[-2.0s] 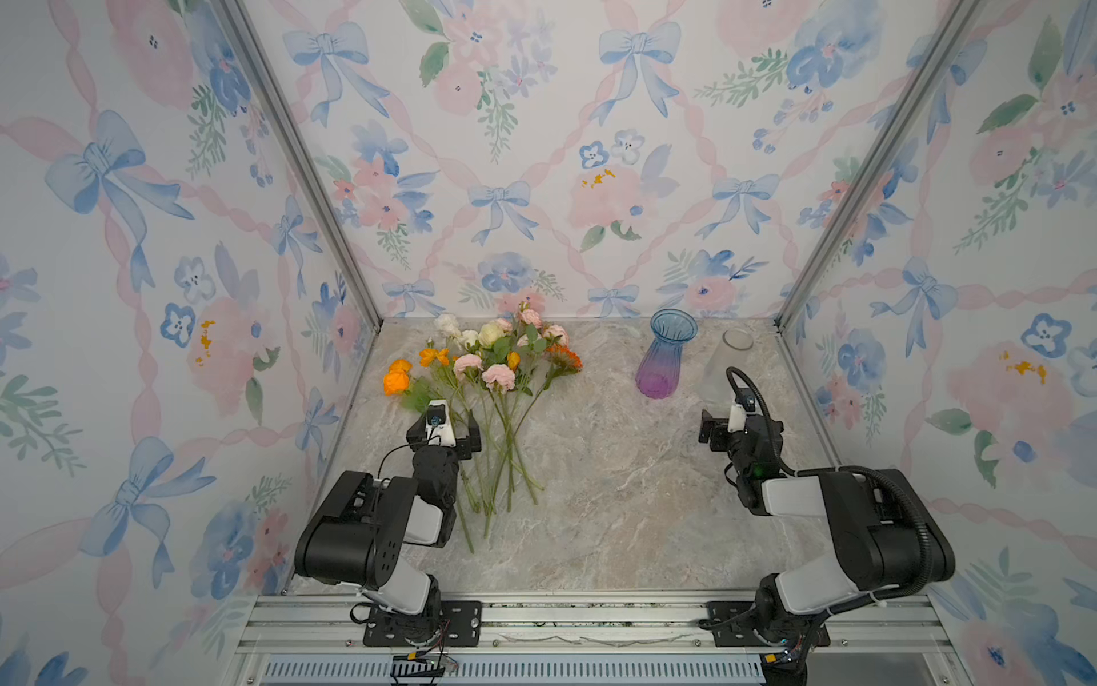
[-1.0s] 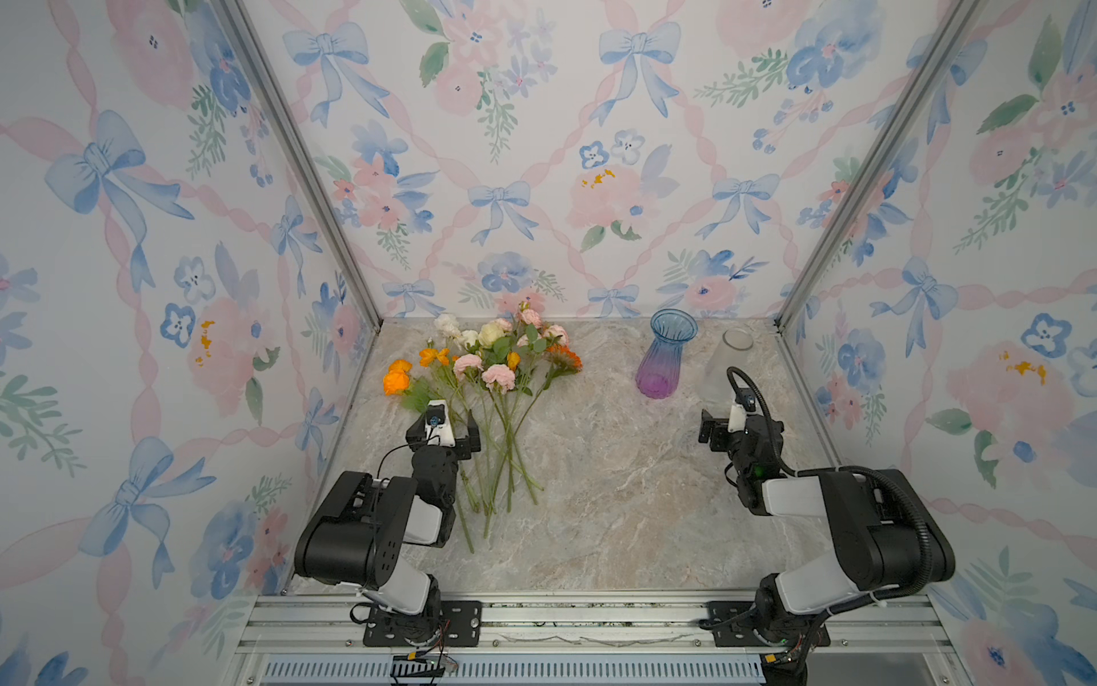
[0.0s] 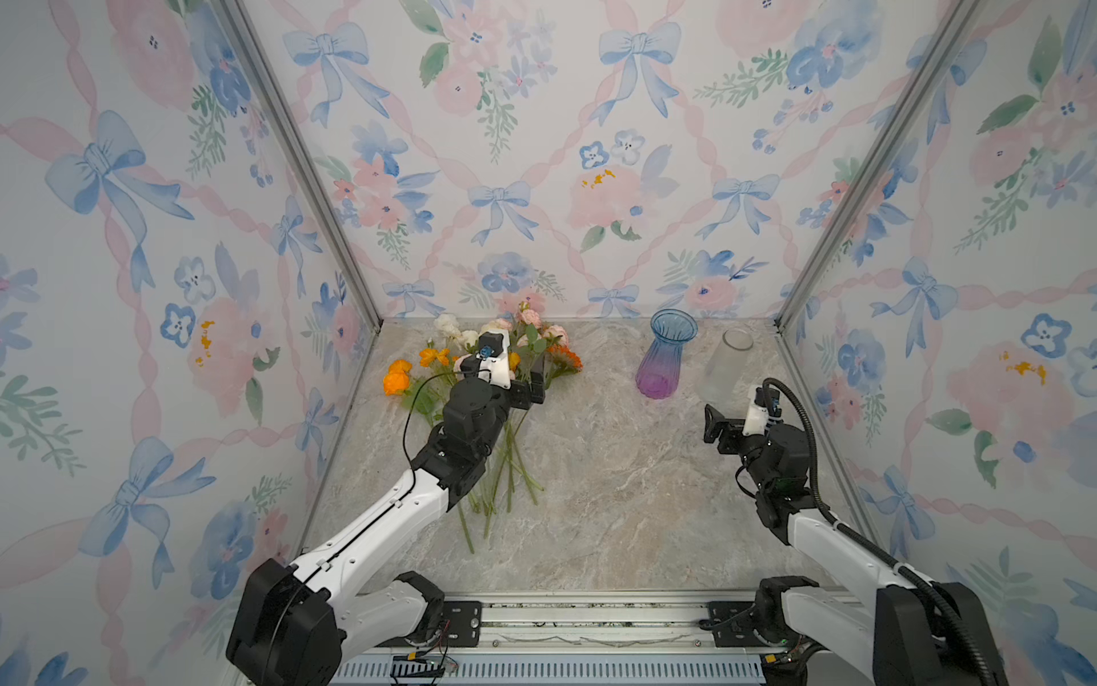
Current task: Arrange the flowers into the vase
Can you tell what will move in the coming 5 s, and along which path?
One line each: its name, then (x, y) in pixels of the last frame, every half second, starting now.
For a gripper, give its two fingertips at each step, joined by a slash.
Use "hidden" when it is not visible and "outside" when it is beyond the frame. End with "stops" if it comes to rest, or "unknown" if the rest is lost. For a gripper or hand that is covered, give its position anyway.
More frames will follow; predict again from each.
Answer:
blue and purple glass vase: (663, 355) (663, 355) (663, 355) (663, 355) (663, 355) (661, 355) (656, 362) (619, 406) (602, 451) stops
robot's left gripper: (494, 347)/(543, 355) (552, 362)/(589, 392) (551, 358)/(589, 389) (553, 358)/(590, 390) (555, 359)/(591, 391) (555, 359)/(591, 391) (554, 359)/(591, 391) (542, 356)/(581, 388) (513, 407)/(551, 431) (518, 433)/(555, 452) (522, 428)/(559, 447)
robot's right gripper: (706, 407)/(748, 408) (659, 371)/(701, 361) (651, 366)/(689, 359) (649, 353)/(687, 348) (647, 343)/(684, 339) (651, 339)/(677, 335) (649, 346)/(674, 341) (607, 396)/(631, 380) (585, 447)/(608, 426) (587, 445)/(611, 427) (580, 446)/(616, 421)

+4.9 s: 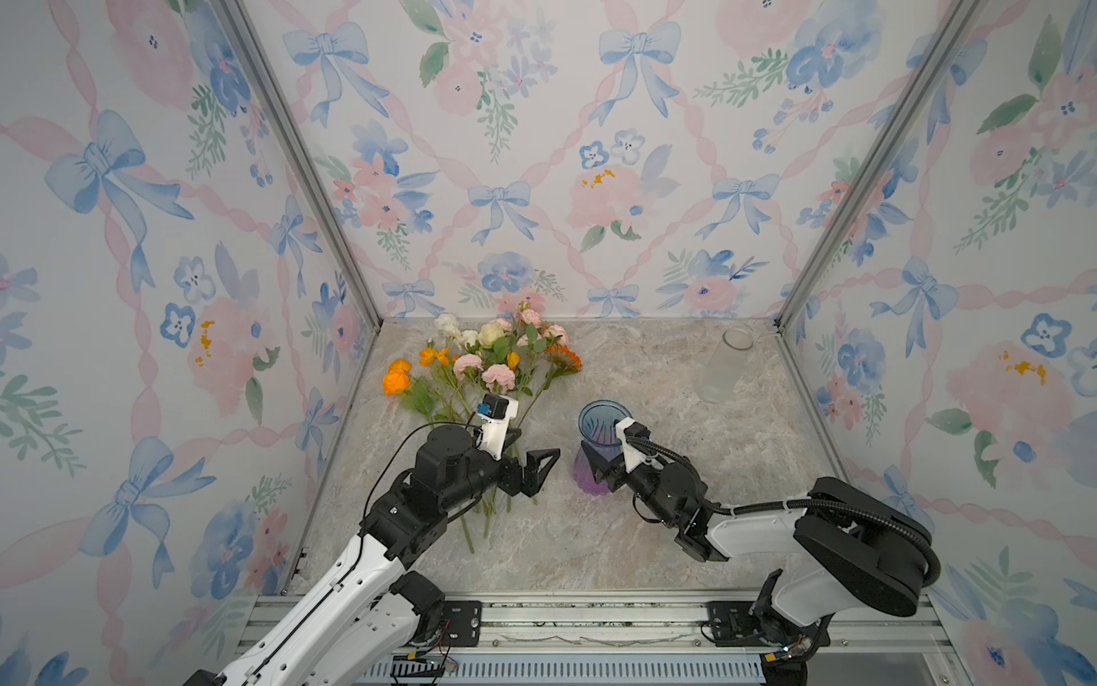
pink peony stem: (490, 396) (490, 396) (490, 396) (490, 396) (490, 396) (490, 396) (486, 393) (492, 356) (498, 266) (591, 259) (633, 302)
robot's left gripper: (520, 432)/(557, 451) (524, 419)/(562, 440) (486, 406)/(522, 411) (475, 414)/(493, 413) (483, 422)/(499, 421) (483, 424)/(497, 424) (487, 426)/(490, 426) (485, 398)/(487, 398) (519, 321)/(521, 322) (592, 317)/(594, 318) (625, 356)/(627, 358)
robot's right gripper: (582, 443)/(613, 422) (595, 457)/(632, 430) (638, 460)/(671, 431) (623, 500)/(647, 458) stops

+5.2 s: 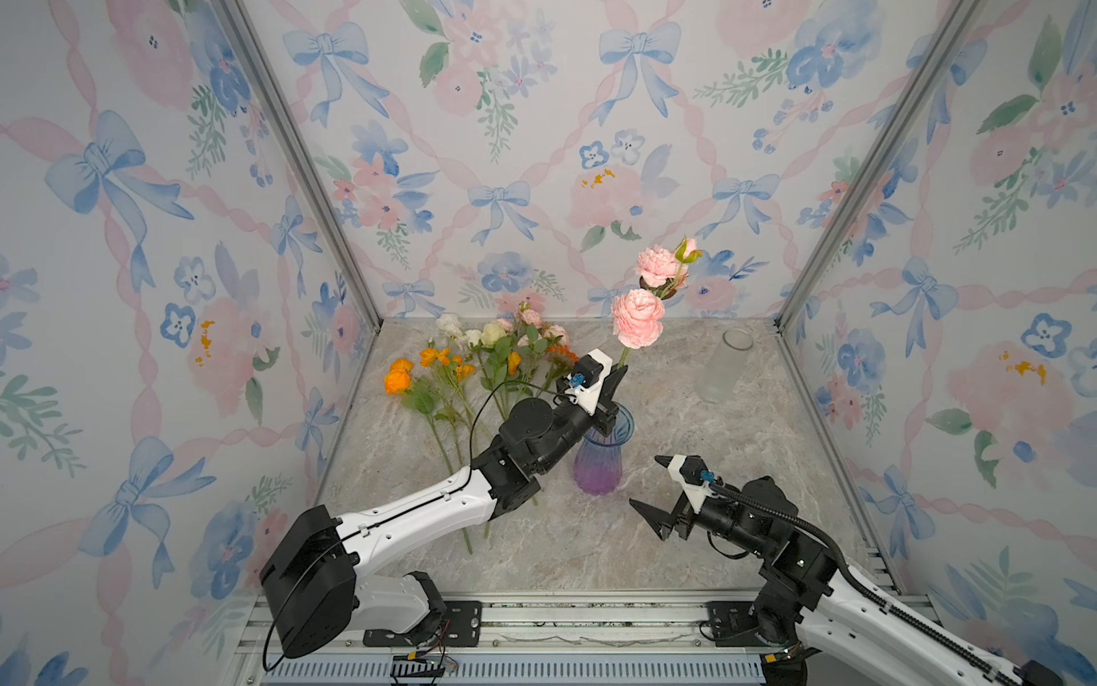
pink peony stem: (641, 319) (643, 352) (644, 370) stops
orange sunflower: (542, 386) (542, 386) (542, 386) (542, 386) (542, 386) (542, 386) (542, 386) (542, 386) (543, 382) (551, 353) (536, 309)
robot's left gripper: (623, 365)/(625, 366) (621, 390)/(625, 393) (619, 397)/(627, 404) (584, 376)/(610, 393) (528, 383)/(547, 388) (521, 409)/(535, 415) (520, 409)/(531, 414) (522, 412)/(532, 416) (529, 417)/(530, 417) (535, 388)/(536, 388) (522, 363)/(524, 364)

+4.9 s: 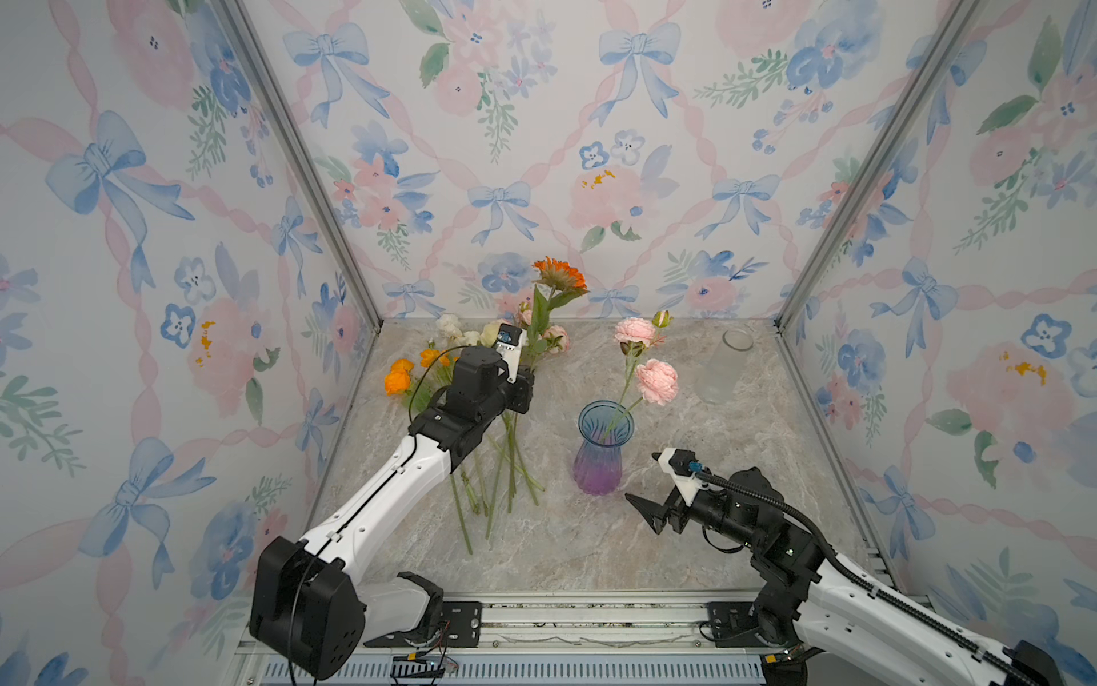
orange sunflower: (542, 319) (506, 256) (507, 243) (553, 284) (584, 317) (609, 348) (601, 345) (593, 341) stops
robot's left gripper: (526, 368)/(527, 369) (517, 313)/(519, 314) (550, 330)/(552, 331) (572, 347)/(574, 348) (594, 376)/(596, 377) (600, 385)/(606, 389) (595, 387)/(607, 394) (522, 331)/(542, 332) (516, 407)/(526, 409) stops
robot's right gripper: (627, 494)/(653, 456) (629, 493)/(655, 455) (629, 493)/(655, 455) (629, 493)/(655, 455) (629, 493)/(656, 454) (630, 493)/(656, 454) (630, 493)/(656, 454) (628, 497)/(653, 457) (617, 517)/(635, 473) stops

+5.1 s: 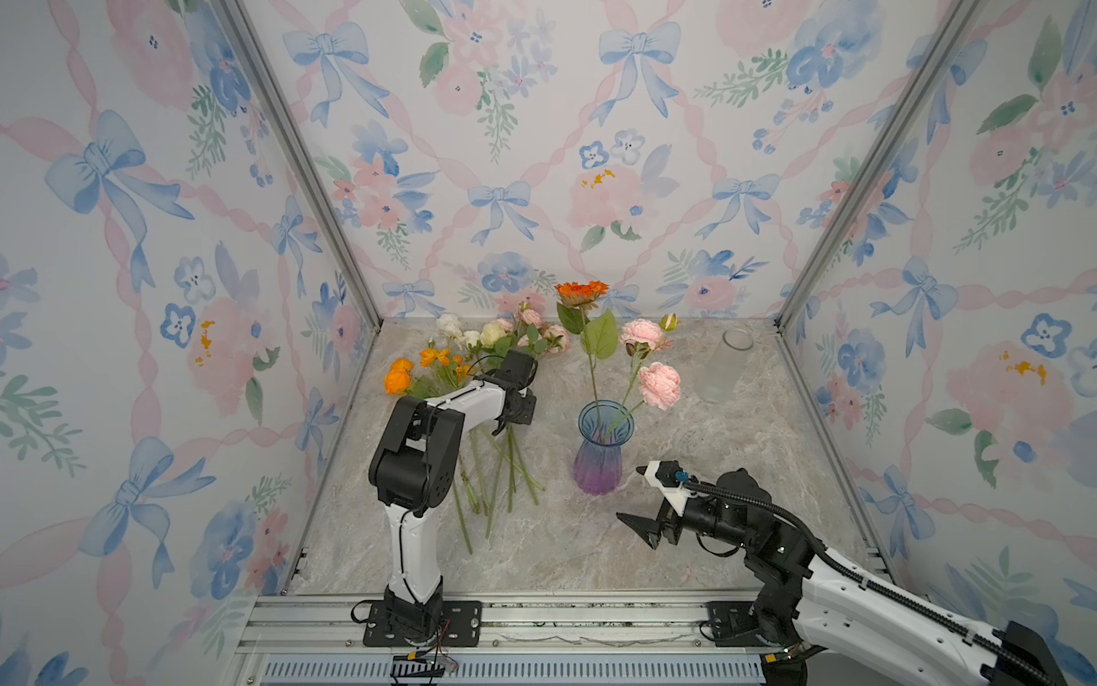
pink rose stem with leaves: (528, 372) (521, 358) (514, 334) (453, 279) (408, 225) (446, 192) (507, 252) (513, 291) (516, 319) (519, 348) (518, 333)
robot's left gripper: (513, 410)/(520, 412) (516, 408)/(517, 408) (507, 383)/(508, 383) (490, 350)/(492, 350) (504, 320)/(506, 320) (537, 293)/(539, 293) (566, 334)/(567, 335) (588, 379)/(590, 380) (597, 398)/(602, 400) (587, 400)/(609, 409) (579, 390)/(626, 410)
robot's right gripper: (617, 515)/(636, 472) (617, 515)/(636, 472) (624, 500)/(648, 459) stops

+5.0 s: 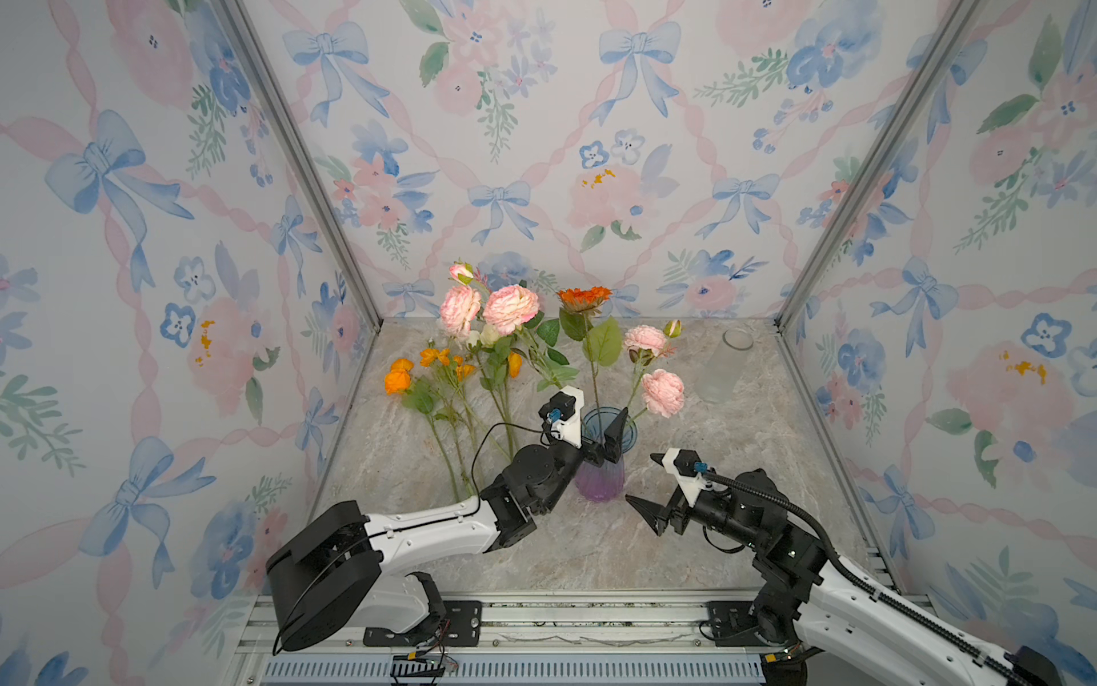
yellow-orange poppy stem: (451, 394) (451, 394) (451, 394) (451, 394) (451, 394) (451, 394) (448, 390) (436, 368) (409, 340) (362, 307) (245, 245)
robot's left gripper: (579, 390)/(626, 410) (564, 384)/(607, 405) (526, 398)/(570, 418) (463, 416)/(501, 414) (436, 438)/(457, 431) (446, 438)/(459, 434) (454, 436)/(456, 436) (438, 411)/(440, 411) (411, 396)/(412, 395) (396, 386)/(398, 385) (319, 332)/(321, 331)
robot's right gripper: (627, 496)/(651, 457) (627, 497)/(651, 457) (626, 500)/(649, 459) (622, 510)/(644, 465) (612, 528)/(630, 479) (611, 527)/(629, 479) (612, 525)/(630, 477) (621, 509)/(643, 464) stops

